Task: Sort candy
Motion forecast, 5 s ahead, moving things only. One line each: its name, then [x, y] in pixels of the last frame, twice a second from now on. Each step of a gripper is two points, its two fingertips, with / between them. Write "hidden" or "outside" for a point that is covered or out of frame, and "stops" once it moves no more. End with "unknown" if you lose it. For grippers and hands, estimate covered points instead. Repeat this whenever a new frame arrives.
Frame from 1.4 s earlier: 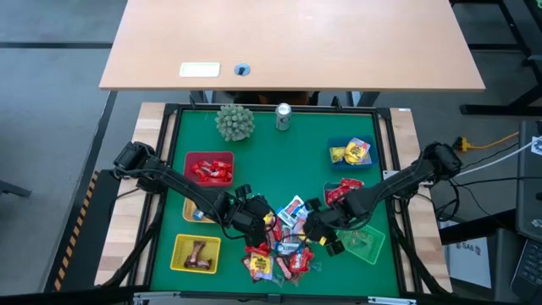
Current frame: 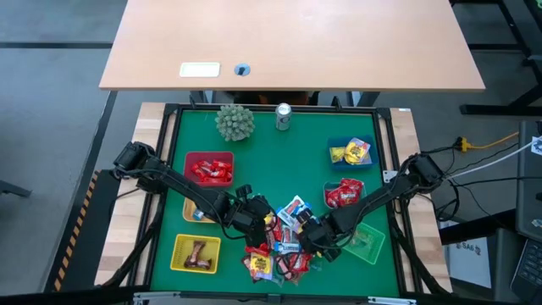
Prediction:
yellow and purple candy packet: [300, 227] [300, 227] [300, 227] [300, 227] [301, 226] [302, 225] [302, 225] [303, 225] [303, 225] [305, 224] [313, 213]
robot's right gripper: [312, 243]/[306, 235] [311, 242]/[308, 238] [311, 242]/[308, 238] [313, 242]/[307, 234] [315, 236]/[309, 227] [313, 235]/[309, 229] [311, 233]/[310, 232] [313, 237]/[309, 231] [311, 234]/[310, 233] [315, 231]/[315, 231] [324, 219]/[324, 219]

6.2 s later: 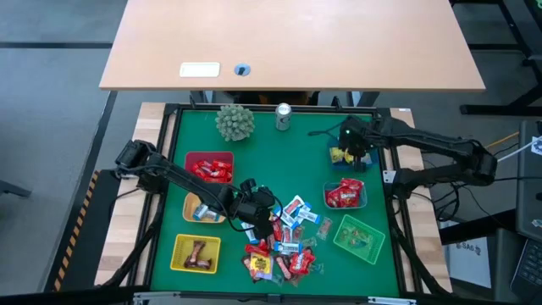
robot's left gripper: [270, 204]/[272, 209] [271, 204]/[272, 209] [287, 202]/[288, 211] [296, 215]/[293, 224] [292, 217]/[288, 226] [292, 218]/[288, 226] [291, 220]/[289, 225] [297, 222]/[294, 227] [296, 218]/[294, 223] [295, 217]/[293, 222] [297, 220]/[295, 229]

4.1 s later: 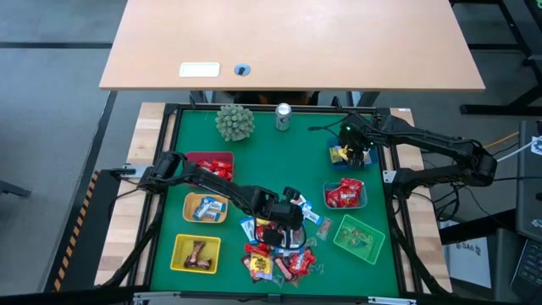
blue and white candy bar: hidden hidden hidden hidden hidden hidden [239, 208] [210, 203] [198, 204] [200, 210] [201, 212]
robot's left gripper: [296, 216]/[294, 221] [294, 219]/[293, 225] [297, 220]/[295, 229] [295, 218]/[293, 226] [293, 222]/[292, 227] [293, 217]/[292, 222] [247, 207]/[246, 212] [224, 199]/[223, 205] [205, 194]/[206, 200] [206, 198]/[209, 206] [224, 204]/[228, 213]
robot's right gripper: [347, 153]/[349, 144] [347, 153]/[349, 144] [347, 153]/[348, 144] [347, 153]/[348, 144] [347, 153]/[348, 144] [347, 153]/[348, 144] [346, 153]/[348, 144] [346, 153]/[348, 144] [346, 155]/[347, 145] [338, 158]/[339, 149] [323, 174]/[320, 165]

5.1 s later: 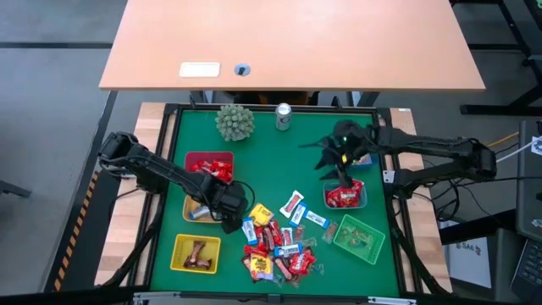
blue and white candy bar: [297, 214] [297, 214] [297, 214] [297, 214] [297, 213] [296, 213] [296, 212] [291, 210] [289, 211] [287, 211] [286, 214]
robot's left gripper: [228, 206]/[233, 215] [249, 209]/[252, 218] [259, 207]/[262, 216] [259, 207]/[262, 217] [259, 207]/[262, 216] [259, 207]/[262, 217] [259, 207]/[262, 217] [260, 210]/[261, 221] [265, 211]/[266, 222] [269, 215]/[270, 226] [277, 214]/[277, 225]
robot's right gripper: [319, 181]/[315, 171] [315, 208]/[308, 198] [311, 219]/[304, 210] [300, 222]/[293, 214] [299, 219]/[292, 210] [301, 218]/[295, 210] [298, 217]/[295, 212] [292, 216]/[289, 212] [291, 215]/[288, 210] stops

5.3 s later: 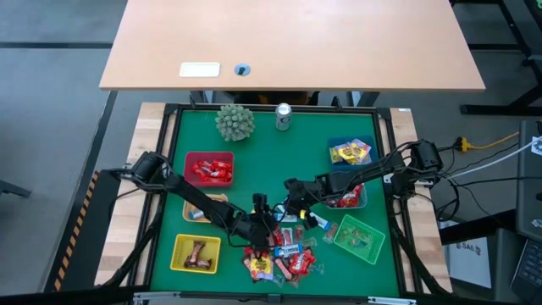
robot's left gripper: [278, 213]/[278, 223] [278, 215]/[278, 225] [278, 215]/[278, 226] [278, 215]/[278, 226] [278, 216]/[278, 226] [281, 217]/[281, 227] [282, 215]/[281, 225] [282, 212]/[281, 222] [282, 216]/[282, 220] [281, 220]/[281, 221] [253, 217]/[253, 218]
robot's right gripper: [287, 214]/[285, 209] [294, 219]/[293, 214] [295, 224]/[291, 210] [294, 221]/[292, 211] [294, 220]/[293, 214] [290, 224]/[289, 218] [287, 222]/[286, 216] [288, 224]/[287, 218] [286, 221]/[285, 215] [286, 221]/[284, 210] [295, 218]/[293, 204]

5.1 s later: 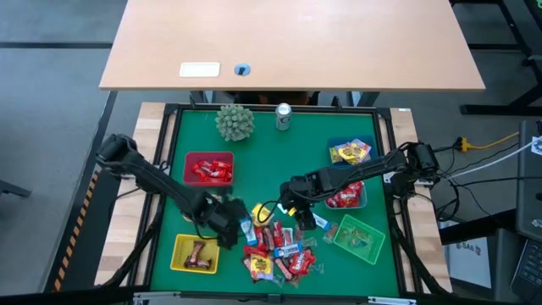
blue and white candy bar: [318, 221] [318, 221] [318, 221] [318, 221] [318, 221] [318, 220] [316, 219] hidden [280, 220] [270, 224] [268, 226]
robot's left gripper: [242, 215]/[242, 216] [208, 207]/[209, 210] [220, 204]/[223, 211] [230, 207]/[233, 214] [231, 207]/[233, 215] [233, 204]/[236, 212] [241, 208]/[243, 215] [250, 214]/[250, 222] [261, 221]/[260, 230] [267, 220]/[265, 229] [269, 221]/[266, 229]
robot's right gripper: [295, 218]/[293, 204] [297, 218]/[295, 204] [304, 220]/[306, 207] [312, 222]/[315, 209] [312, 220]/[315, 208] [312, 216]/[313, 211] [308, 218]/[309, 212] [299, 224]/[299, 218] [281, 221]/[280, 215] [276, 230]/[274, 224] [267, 230]/[265, 224]

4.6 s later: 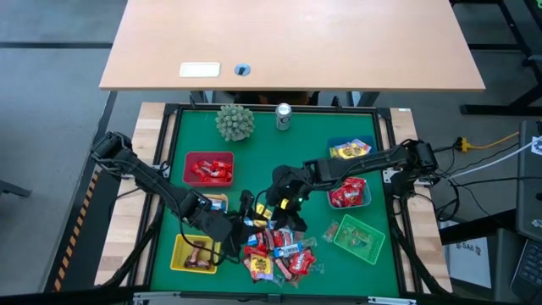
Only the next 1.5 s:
robot's right gripper: [274, 230]/[272, 224] [266, 229]/[264, 224] [264, 229]/[261, 223] [263, 227]/[260, 221]

